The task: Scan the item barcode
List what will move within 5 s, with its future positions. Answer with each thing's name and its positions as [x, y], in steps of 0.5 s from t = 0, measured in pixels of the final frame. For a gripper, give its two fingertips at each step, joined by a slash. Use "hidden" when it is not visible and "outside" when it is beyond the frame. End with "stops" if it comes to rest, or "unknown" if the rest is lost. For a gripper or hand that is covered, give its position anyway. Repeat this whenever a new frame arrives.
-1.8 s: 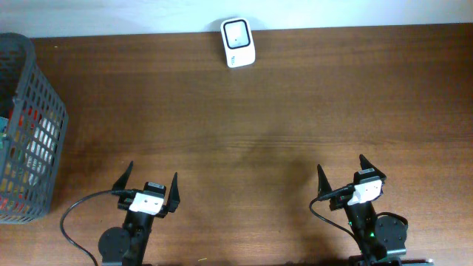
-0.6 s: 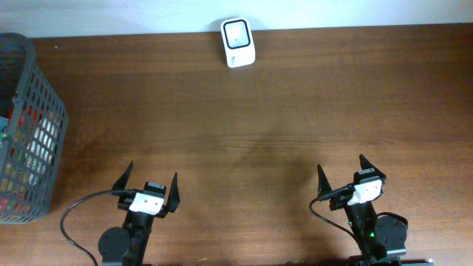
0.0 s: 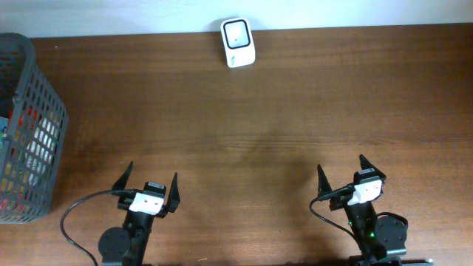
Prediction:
white tube with gold cap: [38, 148] [38, 148] [38, 148] [38, 148] hidden [38, 148] [38, 148] [38, 148] [37, 144] [6, 122] hidden
robot's left gripper: [132, 163]/[173, 174] [132, 163]/[173, 174] [134, 161]/[174, 173] [119, 119]/[166, 140] [127, 63]/[170, 84] outside outside [7, 150]/[28, 136] [41, 148]/[46, 145] [8, 117]/[9, 116] outside

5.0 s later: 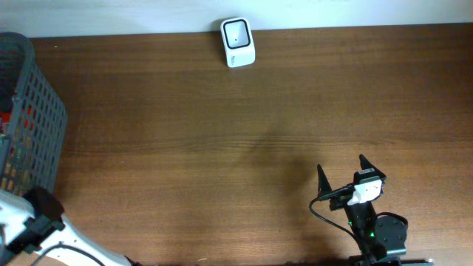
white tube with gold cap: hidden hidden [223, 94] [261, 129] [264, 139] stops
orange spaghetti packet: [16, 159] [16, 159] [16, 159] [16, 159] [16, 159] [16, 159] [16, 159] [16, 156] [15, 148] [9, 127] hidden
robot's left gripper: outside [99, 59]/[101, 59] [235, 98]/[237, 98] [262, 137]/[264, 137] [246, 138]/[278, 138] [48, 50]/[95, 34] outside outside/[22, 149] [8, 176]/[22, 169] [9, 140]/[12, 138] outside

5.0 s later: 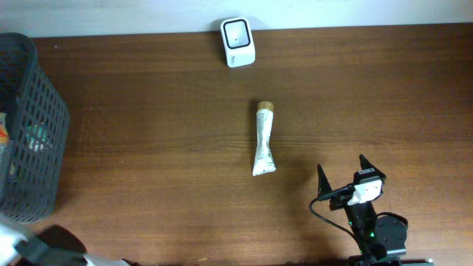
orange spaghetti packet: hidden hidden [190, 120] [214, 134] [231, 140] [235, 142] [238, 144] stops
robot's left gripper: outside [107, 87]/[112, 87] [200, 134]/[204, 133] [219, 147]/[223, 146] [227, 149]/[235, 148] [202, 113]/[235, 111] [13, 79]/[65, 56] outside [4, 150]/[35, 127] [26, 148]/[47, 134] [36, 146]/[43, 141]

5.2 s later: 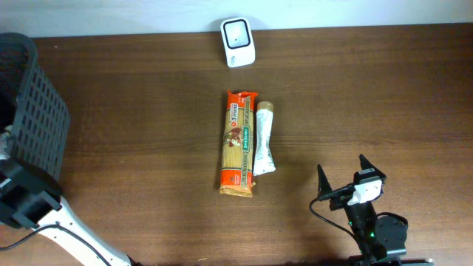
small teal tissue pack: hidden [10, 50] [156, 99] [181, 119] [206, 139] [211, 143] stops
white and blue snack bag: hidden [2, 144] [2, 144] hidden hidden hidden [7, 139] [8, 138] [10, 134] [0, 126] [7, 70]
robot's left gripper: [10, 125]/[18, 119] [13, 76]/[24, 71] [152, 110]/[160, 109] [202, 144]/[220, 144] [118, 70]/[162, 64] outside outside outside outside outside outside

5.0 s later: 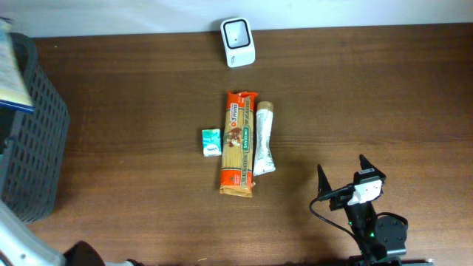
white and blue snack bag: [7, 70] [121, 101] [174, 119] [185, 127] [185, 132] stops
robot's left gripper: outside [123, 81]/[123, 81] [177, 133]/[177, 133] [181, 147]/[196, 144] [113, 84]/[139, 79] outside outside outside outside/[6, 174] outside outside

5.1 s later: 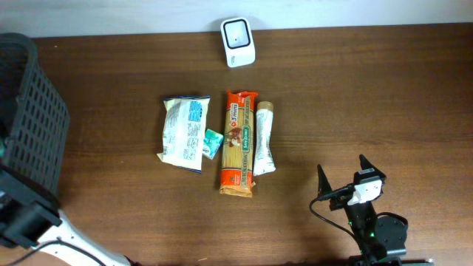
mint green pouch: [0, 148] [37, 99] [130, 107] [211, 122] [221, 134] stops
robot's left gripper: outside [3, 85]/[3, 85] [141, 113]/[141, 113] [218, 129]/[218, 129] [209, 125]/[225, 128] [18, 82]/[60, 65] outside outside outside outside outside

